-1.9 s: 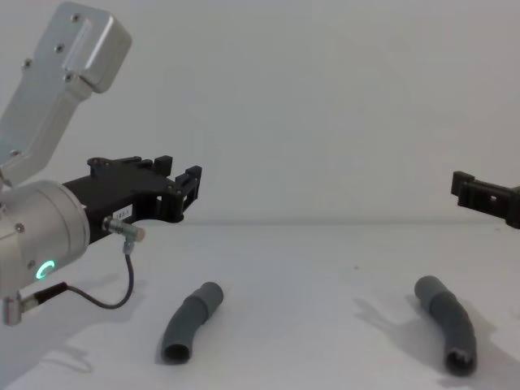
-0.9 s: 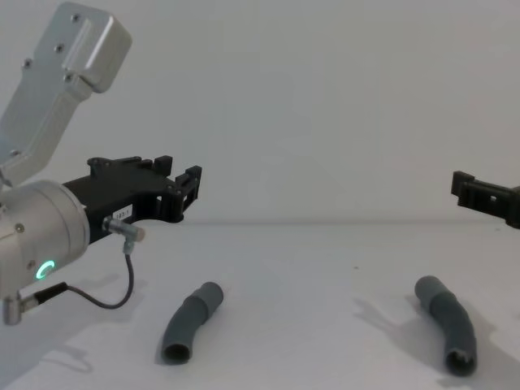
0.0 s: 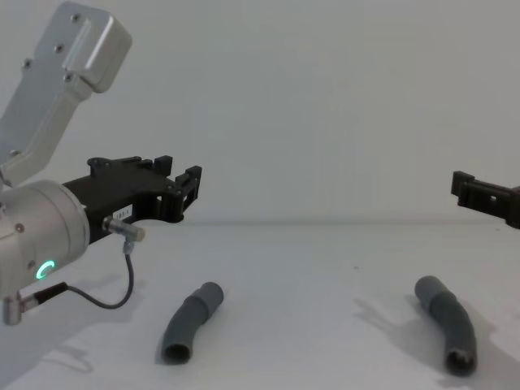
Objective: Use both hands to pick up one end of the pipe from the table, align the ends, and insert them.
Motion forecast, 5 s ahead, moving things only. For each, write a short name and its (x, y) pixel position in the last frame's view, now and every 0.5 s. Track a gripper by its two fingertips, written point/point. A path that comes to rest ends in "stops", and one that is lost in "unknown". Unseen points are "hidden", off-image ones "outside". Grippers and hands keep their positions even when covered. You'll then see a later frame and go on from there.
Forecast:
gray hose with white connector: (190, 319) (190, 319) (190, 319) (190, 319) (190, 319) (190, 319) (190, 319) (190, 319) (188, 320) (183, 321) (170, 323)
left gripper: (165, 163)/(195, 174) (167, 185)/(197, 195) (171, 199)/(211, 209) (183, 211)/(238, 223) (191, 241)/(250, 252) (187, 276)/(245, 287) (185, 298)/(245, 309) (187, 309)/(246, 319) (181, 313)/(226, 320) (172, 317)/(205, 323) (158, 320)/(184, 327)

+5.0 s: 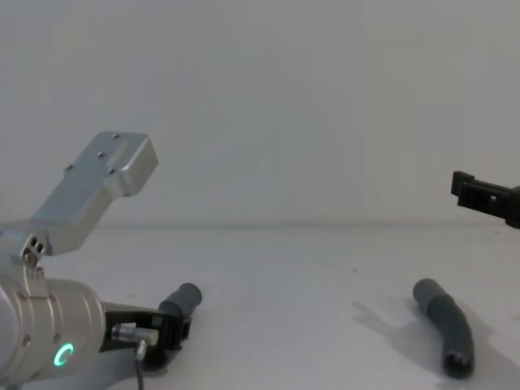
gray hose with white connector: (170, 323) (184, 276) (212, 230) (236, 200) (252, 187) (252, 186) (230, 188) (220, 187) (213, 184) stops
left gripper: (158, 320)/(184, 327) (169, 275)/(195, 284) (197, 225)/(221, 237) (221, 194)/(242, 209) (235, 179)/(252, 199) (234, 175)/(244, 200) (216, 173)/(214, 202) (206, 170)/(202, 200) (201, 168)/(195, 198) stops
right gripper: (461, 182)/(518, 179) (461, 182)/(518, 179) (461, 182)/(518, 179) (461, 182)/(518, 179) (461, 182)/(518, 179) (461, 182)/(518, 179) (461, 182)/(518, 179) (460, 185)/(518, 181) (460, 188)/(518, 183) (460, 210)/(518, 202) (431, 239)/(503, 225)

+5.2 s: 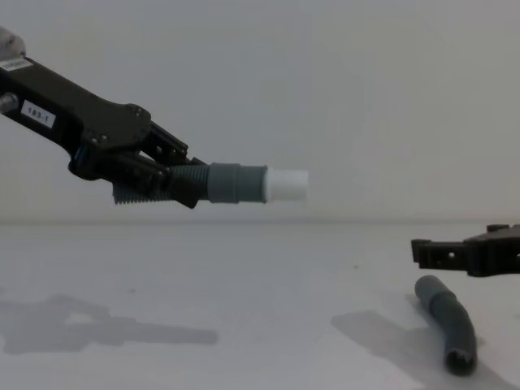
gray hose with socket end: (450, 323) (450, 323) (450, 323) (450, 323) (450, 323) (451, 324) (446, 319) (433, 288) (419, 245) (413, 210) (432, 196)
right gripper: (419, 250)/(496, 235) (410, 272)/(484, 255) (421, 288)/(479, 275) (421, 300)/(471, 288) (426, 308)/(471, 295) (435, 320)/(468, 307) (434, 317)/(457, 306) (423, 288)/(445, 277) (410, 248)/(432, 234) (409, 218)/(429, 199) (437, 211)/(450, 183)

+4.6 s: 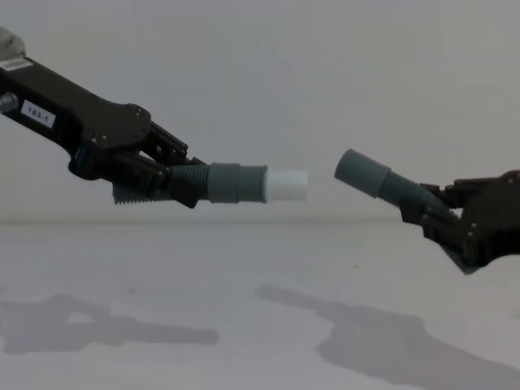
gray hose with socket end: (412, 203) (437, 194) (465, 188) (498, 194) (499, 195) (482, 202) (451, 205) (426, 199) (415, 199) (407, 205) (403, 201)
right gripper: (409, 212)/(429, 192) (443, 211)/(455, 181) (478, 212)/(483, 174) (507, 218)/(510, 176) (507, 218)/(508, 178) (493, 221)/(492, 183) (465, 224)/(463, 186) (438, 217)/(436, 180) (427, 217)/(425, 180) (419, 222)/(418, 184) (414, 218)/(412, 182)

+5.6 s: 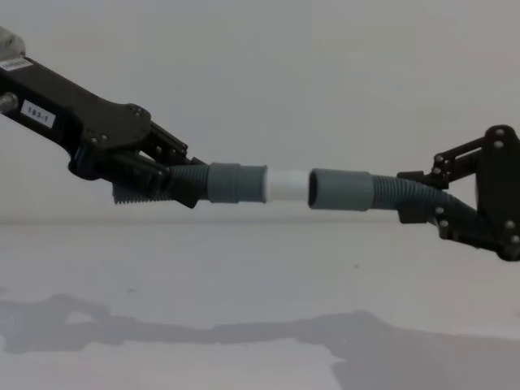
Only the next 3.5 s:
gray hose with socket end: (397, 197) (402, 190) (395, 196) (391, 198) (392, 197) (382, 192) (373, 187) (366, 184)
right gripper: (408, 214)/(406, 179) (412, 209)/(410, 172) (405, 215)/(403, 178) (401, 219)/(400, 180) (401, 217)/(401, 179) (392, 212)/(392, 173) (383, 207)/(383, 167) (376, 203)/(376, 163)

